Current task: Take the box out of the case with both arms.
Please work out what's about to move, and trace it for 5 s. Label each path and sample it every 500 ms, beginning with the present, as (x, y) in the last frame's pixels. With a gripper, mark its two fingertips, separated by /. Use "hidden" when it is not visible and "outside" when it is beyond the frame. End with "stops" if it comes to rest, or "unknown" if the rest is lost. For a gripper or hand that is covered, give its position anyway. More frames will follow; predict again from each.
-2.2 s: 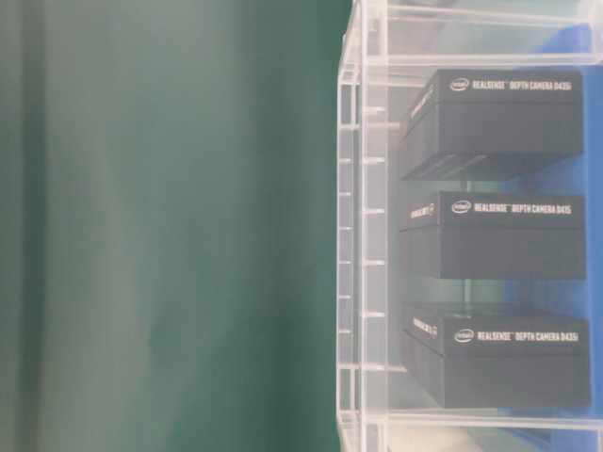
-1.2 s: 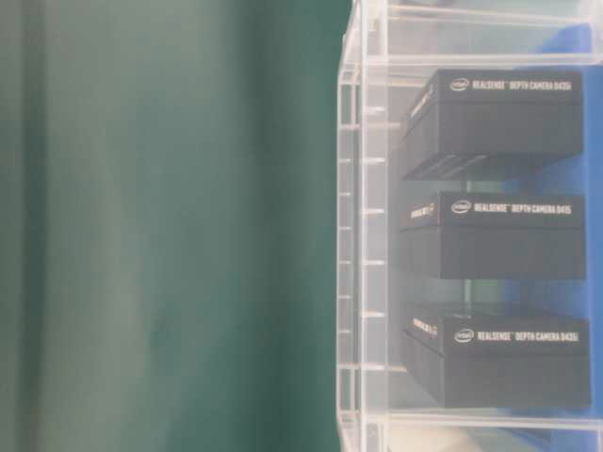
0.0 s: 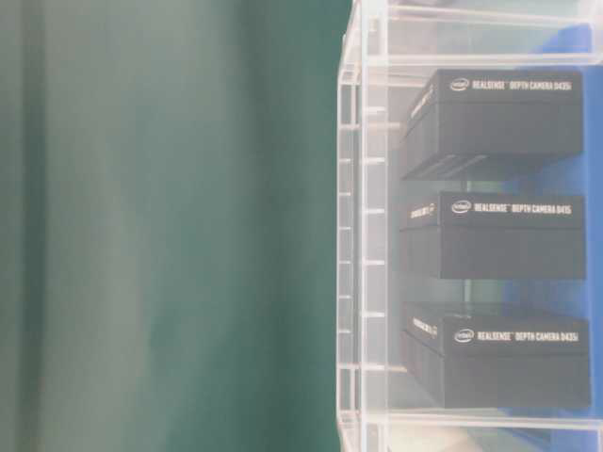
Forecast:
right gripper: outside outside outside outside outside outside outside outside outside (246, 40)/(253, 11) (259, 122)/(267, 43)

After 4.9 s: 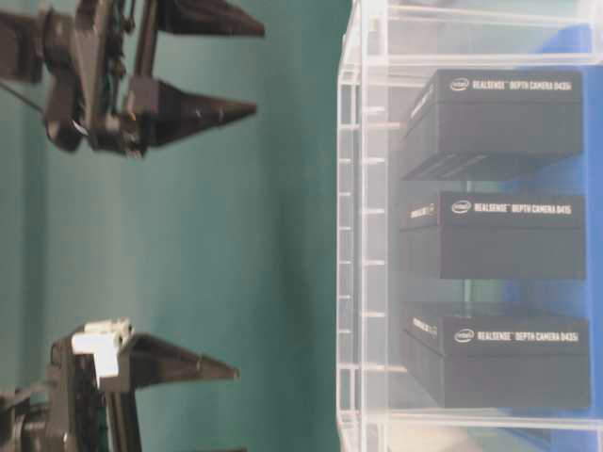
left gripper: (236, 374)/(246, 450) (248, 297)/(256, 378) (254, 284)/(264, 365) (259, 283)/(268, 364) (261, 285)/(269, 366) (264, 286)/(270, 367) (271, 290)/(276, 371) (282, 296)/(287, 378) (344, 300)/(347, 383) (388, 302)/(391, 385) (416, 304)/(420, 387)
right gripper: (255, 109)/(264, 30) (269, 164)/(280, 86) (277, 174)/(288, 95) (281, 176)/(292, 97) (281, 176)/(292, 97) (282, 176)/(292, 97) (282, 176)/(293, 98) (285, 177)/(296, 99) (333, 173)/(341, 95) (375, 173)/(382, 95) (408, 176)/(415, 99)

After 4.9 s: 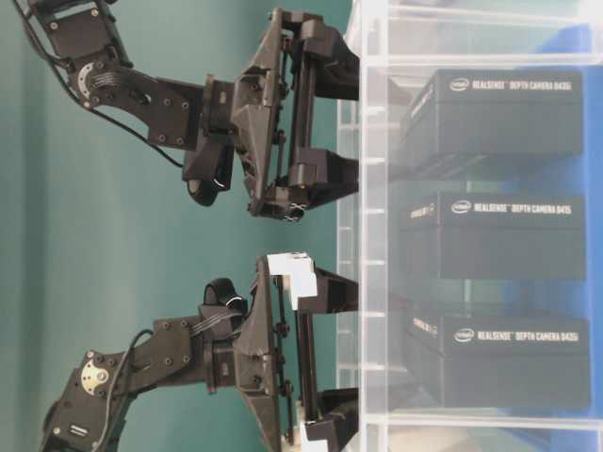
black RealSense D435i box: (492, 124) (492, 130) (492, 134) (492, 133) (490, 123) (472, 123) (375, 122) (265, 122) (193, 113) (170, 118) (170, 118)
black RealSense D435i box: (496, 353) (496, 350) (496, 349) (496, 353) (497, 358) (487, 356) (421, 346) (294, 342) (204, 341) (164, 350) (164, 349)
left gripper: (415, 305)/(418, 388) (420, 299)/(426, 381) (423, 298)/(429, 380) (423, 307)/(427, 382) (422, 312)/(426, 383) (409, 309)/(413, 383) (345, 299)/(349, 382) (234, 296)/(241, 379) (150, 298)/(157, 383) (116, 307)/(119, 395) (116, 307)/(119, 395)
right gripper: (407, 174)/(414, 97) (415, 184)/(422, 106) (420, 187)/(428, 110) (420, 184)/(428, 109) (421, 168)/(427, 94) (406, 168)/(412, 93) (326, 164)/(334, 88) (227, 164)/(237, 86) (156, 154)/(166, 74) (133, 158)/(143, 76) (132, 158)/(142, 75)

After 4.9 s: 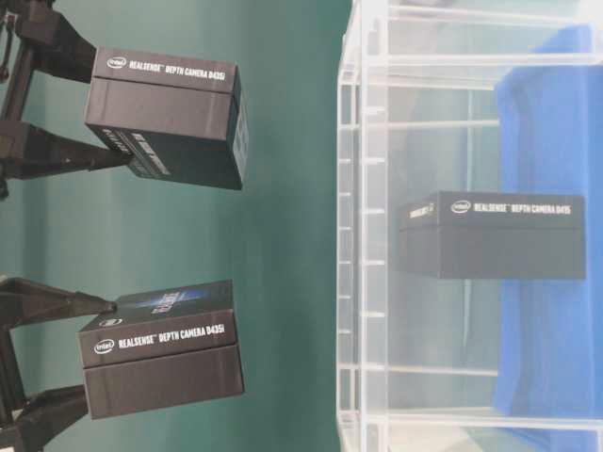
black RealSense D435i box: (170, 118) (170, 117) (170, 117) (169, 117) (167, 111) (157, 99) (131, 71) (99, 39) (85, 19) stops
black RealSense D435i box: (164, 349) (164, 349) (164, 349) (164, 350) (162, 350) (147, 349) (117, 365) (92, 420) (75, 450) stops
left gripper: (116, 307)/(119, 395) (116, 307)/(119, 395) (116, 307)/(119, 395) (116, 307)/(119, 395) (114, 305)/(116, 395) (98, 300)/(99, 396) (65, 299)/(64, 418) outside outside outside outside
right gripper: (132, 158)/(142, 75) (132, 159)/(142, 75) (131, 159)/(142, 75) (130, 159)/(141, 75) (128, 155)/(138, 69) (118, 149)/(127, 55) (85, 131)/(95, 18) (26, 87)/(40, 0) outside outside outside

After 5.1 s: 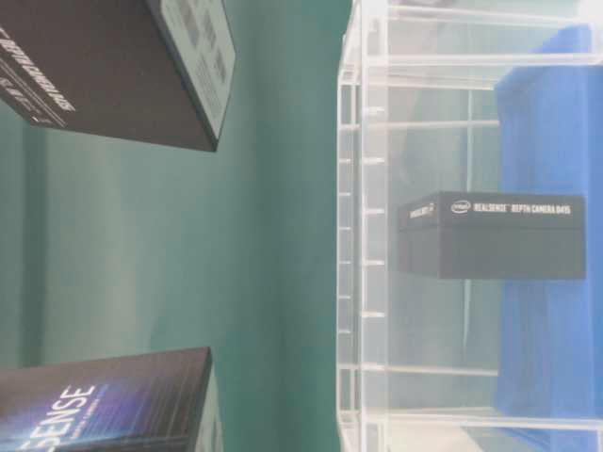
black RealSense D435i box: (85, 22) (89, 21) (165, 4) (367, 10) (554, 33) (601, 43) (601, 49) (601, 52) (601, 56) stops
black RealSense D435i box: (74, 450) (77, 450) (180, 450) (400, 450) (583, 450) (601, 450) stops
left gripper: outside outside (108, 448)/(111, 450) (327, 439)/(324, 450) (570, 436)/(563, 450) (601, 450)/(601, 450) (601, 450)/(601, 450) (435, 438)/(433, 450) (264, 424)/(261, 450) (155, 414)/(151, 450) (135, 445)/(131, 450)
right gripper: outside outside (102, 28)/(108, 0) (295, 26)/(298, 0) (528, 42)/(530, 0) (601, 52)/(601, 0) (601, 56)/(601, 0) (441, 68)/(445, 0) (277, 80)/(284, 0) (172, 88)/(182, 0) (153, 58)/(161, 0)

